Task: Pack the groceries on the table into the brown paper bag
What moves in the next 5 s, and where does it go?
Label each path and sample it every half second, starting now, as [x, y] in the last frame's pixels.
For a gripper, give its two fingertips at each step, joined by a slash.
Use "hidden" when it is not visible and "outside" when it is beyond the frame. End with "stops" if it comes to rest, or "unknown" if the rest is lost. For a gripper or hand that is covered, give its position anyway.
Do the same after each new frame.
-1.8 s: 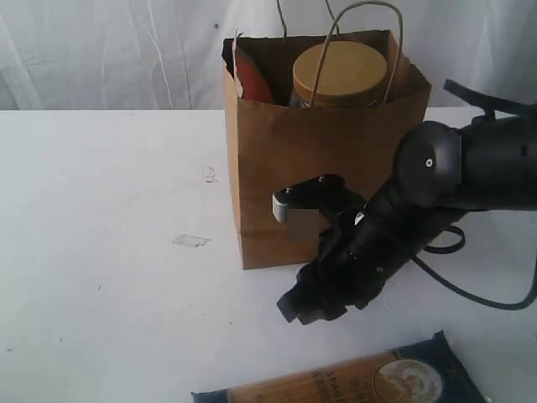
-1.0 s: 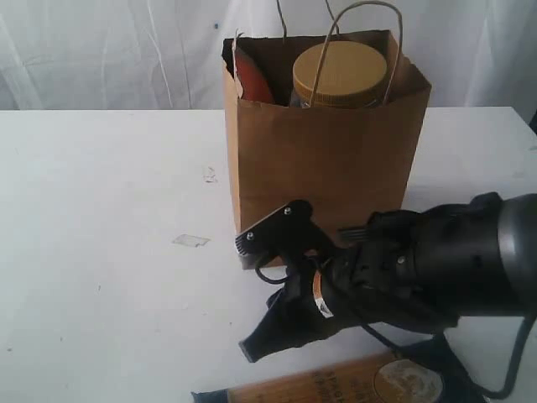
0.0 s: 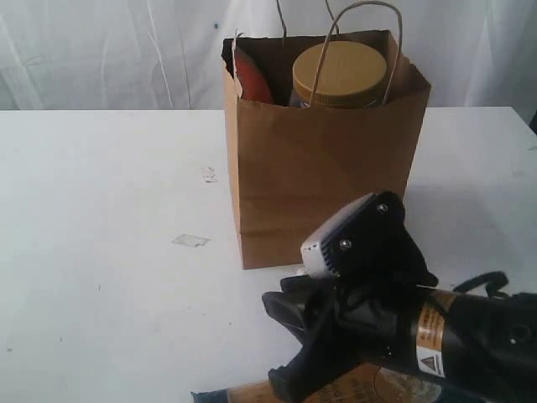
robot's right gripper: [266, 302]/[283, 287] [294, 317]/[342, 295] [275, 277]/[320, 261] [275, 287]/[318, 273] [297, 289]/[301, 287] [296, 296]/[297, 296] [318, 278]/[319, 278] [278, 283]/[307, 263] [259, 266]/[298, 255] [279, 276]/[317, 268] [288, 273]/[310, 268]

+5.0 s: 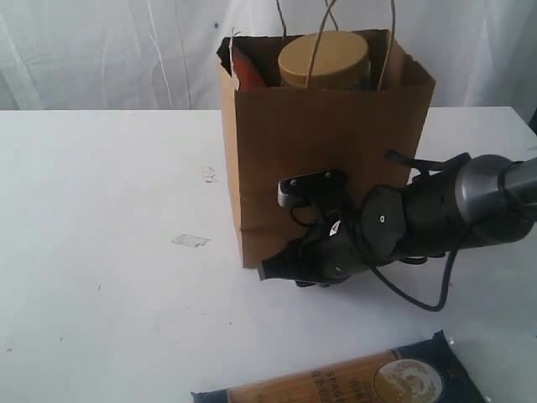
robot's right gripper: [288, 273]/[310, 268] [292, 275]/[307, 272] [293, 276]/[299, 275] [249, 296]/[254, 295] outside [255, 37]/[261, 35] [251, 37]/[273, 30] outside outside outside [420, 265]/[420, 265]

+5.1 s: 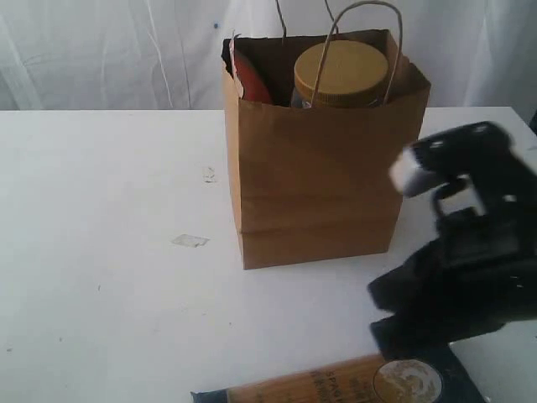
spaghetti packet: [349, 383] [349, 383] [349, 383] [349, 383] [349, 383] [349, 383] [349, 383] [349, 383] [350, 383] [351, 384] [319, 371]
robot's right gripper: [380, 292]/[380, 292] outside outside/[311, 383] outside/[300, 369] outside/[309, 366] outside/[302, 358] outside/[260, 357] outside/[265, 375] outside/[266, 390] outside outside/[266, 385]

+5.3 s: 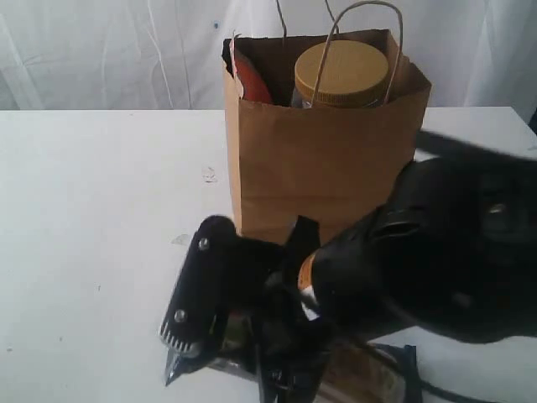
spaghetti packet: [295, 361] [268, 257] [256, 92] [288, 51] [321, 10] [309, 12] [309, 18] [311, 24] [302, 33] [299, 38] [289, 44]
robot's right gripper: [244, 362]/[252, 321] [262, 256]/[283, 212] outside outside outside outside outside outside outside outside outside

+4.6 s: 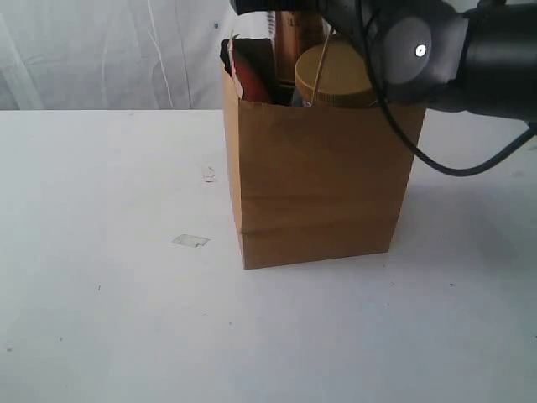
spaghetti packet: [299, 39] [287, 45] [270, 45] stops

